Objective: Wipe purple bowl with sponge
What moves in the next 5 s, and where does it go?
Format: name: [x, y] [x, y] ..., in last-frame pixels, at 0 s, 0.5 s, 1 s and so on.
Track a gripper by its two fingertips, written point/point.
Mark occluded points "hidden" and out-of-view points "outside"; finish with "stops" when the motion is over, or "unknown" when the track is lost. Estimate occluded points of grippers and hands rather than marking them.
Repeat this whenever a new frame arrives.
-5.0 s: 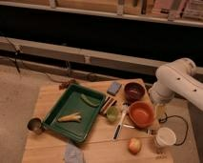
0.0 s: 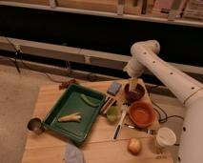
robot's right gripper: [130, 91]/[125, 74] [129, 91]/[123, 74] [127, 92]/[122, 75] [126, 92]/[121, 75] [125, 92]/[120, 76] [121, 90]/[115, 75] [120, 91]/[113, 76] [120, 95]/[113, 80] [121, 97]/[113, 84] [121, 97]/[113, 85] [121, 98]/[113, 87]

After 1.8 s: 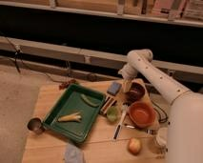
robot's right gripper: [125, 92]/[120, 76] [124, 91]/[119, 75] [121, 91]/[115, 76] [121, 94]/[114, 79] [121, 96]/[113, 82] [121, 97]/[113, 84] [121, 98]/[113, 86] [120, 97]/[113, 88] [118, 94]/[115, 91] stops

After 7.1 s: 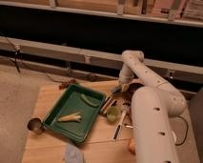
blue sponge: [117, 89] [121, 89] [121, 85] [122, 83] [128, 90] [137, 92] [148, 95] [151, 95] [151, 92] [146, 92] [137, 90]
purple bowl: [137, 92] [141, 93] [141, 93] [141, 93] [141, 93] [141, 93] [141, 93] [141, 93] [141, 93] [141, 93] [132, 90]
robot's right gripper: [122, 92]/[122, 92] [125, 92]/[124, 91] [124, 88]/[124, 88] [127, 85]/[126, 84] [134, 93]/[133, 92] [143, 95]/[143, 94] [155, 98]/[154, 97] [158, 99]/[158, 98] [158, 95]/[157, 94] [152, 95]/[152, 94] [143, 91]/[143, 90]

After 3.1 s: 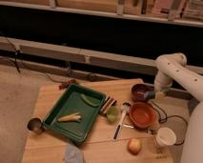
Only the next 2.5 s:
blue sponge: [150, 95] [151, 95] [150, 92] [144, 92] [137, 89] [134, 84]
purple bowl: [141, 93] [141, 93] [141, 93] [140, 92] [132, 91] [130, 92]
robot's right gripper: [156, 99]/[156, 98] [158, 99]/[158, 98] [157, 95]/[157, 94] [150, 95]/[150, 94] [142, 90]/[142, 89] [139, 86]/[139, 85]

